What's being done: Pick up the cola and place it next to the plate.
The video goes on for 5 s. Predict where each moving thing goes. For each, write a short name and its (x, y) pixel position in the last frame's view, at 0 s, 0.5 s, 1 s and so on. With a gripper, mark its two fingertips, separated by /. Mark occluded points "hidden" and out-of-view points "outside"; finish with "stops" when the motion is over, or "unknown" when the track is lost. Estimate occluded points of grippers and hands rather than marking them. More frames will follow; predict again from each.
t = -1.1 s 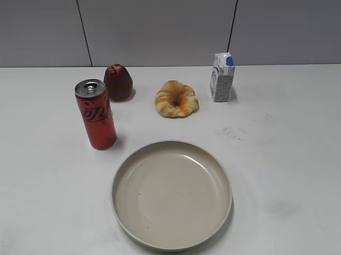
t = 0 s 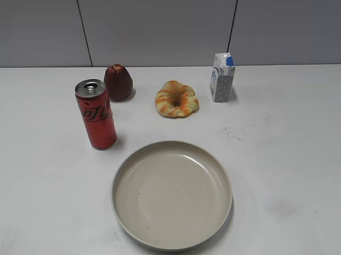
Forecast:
red cola can: (96, 114) (96, 114) (96, 114) (96, 114) (96, 114) (107, 98) (130, 61) (165, 75) (205, 114) (245, 153) (249, 160)
black robot gripper: outside (302, 113)/(304, 99) (191, 87)/(200, 66) (82, 81)/(89, 61) (72, 99)/(84, 79) (90, 88)/(99, 72) (115, 44)/(126, 29) (153, 61)/(160, 45) (195, 107)/(199, 88) (238, 153)/(237, 132) (245, 151)/(242, 130)

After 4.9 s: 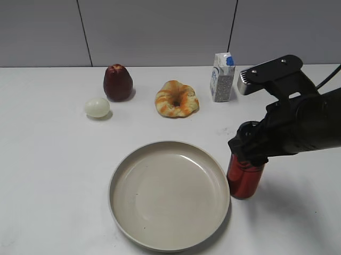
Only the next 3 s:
black robot gripper: (241, 160)/(240, 138) (261, 108)/(255, 93) outside outside outside outside outside

